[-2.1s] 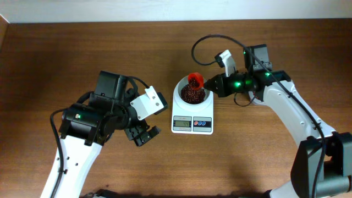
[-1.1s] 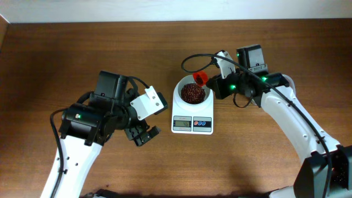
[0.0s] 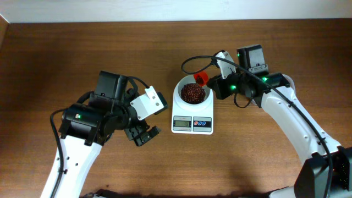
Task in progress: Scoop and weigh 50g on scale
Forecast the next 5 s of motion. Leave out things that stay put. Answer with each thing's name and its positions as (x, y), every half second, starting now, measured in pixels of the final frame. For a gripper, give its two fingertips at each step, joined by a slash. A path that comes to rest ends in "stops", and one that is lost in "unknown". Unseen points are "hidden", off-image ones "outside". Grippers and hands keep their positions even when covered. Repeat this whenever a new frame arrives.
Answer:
red measuring scoop: (210, 83) (210, 83) (210, 83) (213, 81) (217, 77) (222, 74) (245, 78) (276, 87) (288, 91) (285, 87) (282, 82)
robot's right gripper: (208, 83)/(208, 83) (208, 83)/(208, 83) (208, 83)/(208, 83) (208, 83)/(208, 83) (204, 85)/(205, 84) (210, 81)/(210, 81) (248, 72)/(248, 72) (277, 91)/(277, 91) (281, 96)/(281, 96) (280, 88)/(280, 88) (281, 84)/(281, 83)

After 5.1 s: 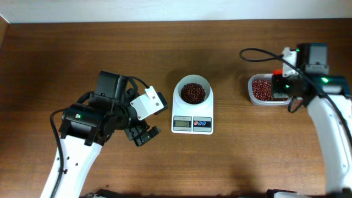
red measuring scoop: (282, 81) (269, 117) (254, 131) (249, 131) (271, 138) (292, 145) (300, 145) (306, 145) stops
robot's right gripper: (279, 85)/(279, 85) (266, 117)/(266, 117) (251, 131)/(251, 131) (247, 134)/(248, 135) (251, 142)/(260, 152) (247, 132)/(265, 149) (247, 112)/(265, 118) (246, 110)/(264, 117) (235, 110)/(259, 105) (241, 126)/(268, 118) (238, 128)/(264, 121)

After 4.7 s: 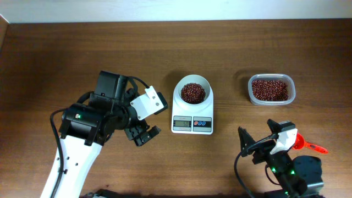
robot's left gripper: (145, 104)/(160, 131) (145, 104)/(160, 131) (145, 104)/(160, 131) (145, 104)/(160, 131) (145, 104)/(160, 131) (145, 104)/(160, 131) (145, 104)/(160, 131) (145, 108)/(160, 135) (126, 123)/(150, 151) (112, 134)/(143, 155) (107, 122)/(138, 134)
robot's right gripper: (240, 127)/(267, 120) (240, 128)/(268, 120) (253, 121)/(284, 118) stops

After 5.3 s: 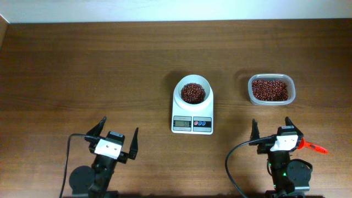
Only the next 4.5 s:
robot's left gripper: (106, 118)/(137, 128) (103, 117)/(133, 123) (101, 118)/(131, 123) (101, 118)/(131, 123) (99, 119)/(129, 122) (95, 120)/(125, 121) stops

